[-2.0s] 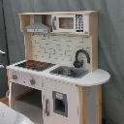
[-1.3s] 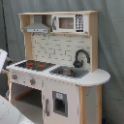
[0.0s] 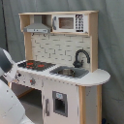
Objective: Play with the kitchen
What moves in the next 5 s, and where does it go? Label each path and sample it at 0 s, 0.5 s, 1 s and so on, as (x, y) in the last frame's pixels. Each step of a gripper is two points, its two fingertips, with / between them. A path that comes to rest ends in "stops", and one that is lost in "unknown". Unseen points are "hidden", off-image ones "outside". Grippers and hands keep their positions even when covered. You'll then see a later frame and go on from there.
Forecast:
white toy oven door: (10, 108) hidden hidden hidden hidden hidden hidden (10, 108) (10, 108) (8, 108) (5, 108)
white robot gripper: (20, 75)/(17, 82) (21, 79)/(20, 86) (22, 84)/(22, 91) (22, 86)/(21, 93) (21, 88)/(21, 96) (20, 91)/(20, 98) (19, 92)/(19, 99) (18, 93)/(17, 101) (15, 94)/(15, 102) (11, 94)/(11, 102) (7, 94)/(8, 101)

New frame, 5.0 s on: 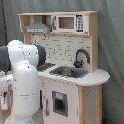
white toy oven door: (5, 108) (3, 107) (2, 106) (1, 106) (1, 105) (1, 105) (1, 105) (1, 105) (1, 105) hidden hidden
white robot gripper: (7, 94)/(8, 101) (3, 94)/(6, 100) outside outside outside outside outside outside outside outside outside

